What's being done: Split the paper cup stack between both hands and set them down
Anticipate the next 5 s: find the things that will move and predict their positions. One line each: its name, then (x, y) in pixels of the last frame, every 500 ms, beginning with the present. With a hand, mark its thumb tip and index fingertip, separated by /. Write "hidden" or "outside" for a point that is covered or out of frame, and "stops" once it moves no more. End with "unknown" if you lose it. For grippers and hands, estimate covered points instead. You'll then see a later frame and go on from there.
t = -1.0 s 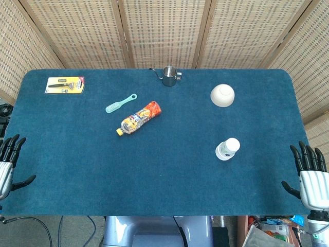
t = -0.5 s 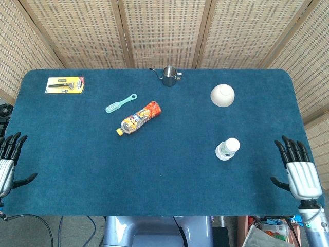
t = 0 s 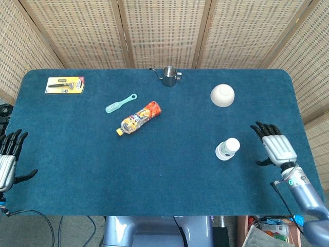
white paper cup stack with blue logo: (228, 149) (228, 149) (228, 149) (228, 148) (224, 144) (207, 135) (182, 130) (175, 128) (172, 130) (173, 130) (175, 130)
white paper cup stack: (226, 150) (226, 150) (226, 150) (226, 150) (220, 145) (202, 136) (177, 132) (169, 129) stops
left robot hand: (38, 170)/(28, 133) (40, 170)/(31, 133) (39, 169)/(31, 132) (39, 168)/(30, 131) (42, 163)/(32, 126) (56, 144)/(50, 108) (93, 130)/(98, 101) (128, 133)/(136, 114) (149, 130)/(155, 119) (153, 131)/(157, 124) (154, 130)/(159, 124)
right robot hand: (256, 162)/(250, 126) (248, 158)/(242, 125) (237, 158)/(229, 131) (229, 157)/(225, 139) (223, 151)/(222, 135) (205, 140)/(208, 124) (182, 133)/(186, 118) (176, 129)/(180, 117) (174, 132)/(176, 119) (175, 133)/(177, 119) (177, 133)/(178, 119)

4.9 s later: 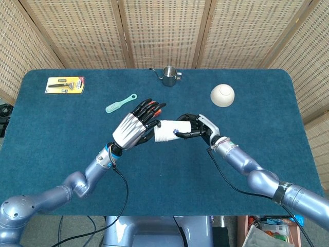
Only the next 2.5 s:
white paper cup stack with blue logo: (174, 130) (180, 128) (190, 126) (198, 133) (200, 137) (209, 145)
white paper cup stack: (169, 131) (163, 129) (139, 132) (118, 138) (111, 146) (113, 144)
left robot hand: (155, 130)/(160, 125) (150, 128)/(154, 122) (138, 125)/(141, 120) (118, 131)/(122, 127) (113, 138)/(117, 134) (77, 135)/(74, 108)
right robot hand: (176, 133)/(177, 120) (180, 130)/(182, 118) (190, 129)/(193, 118) (197, 135)/(201, 123) (201, 144)/(202, 124) (217, 146)/(220, 113)

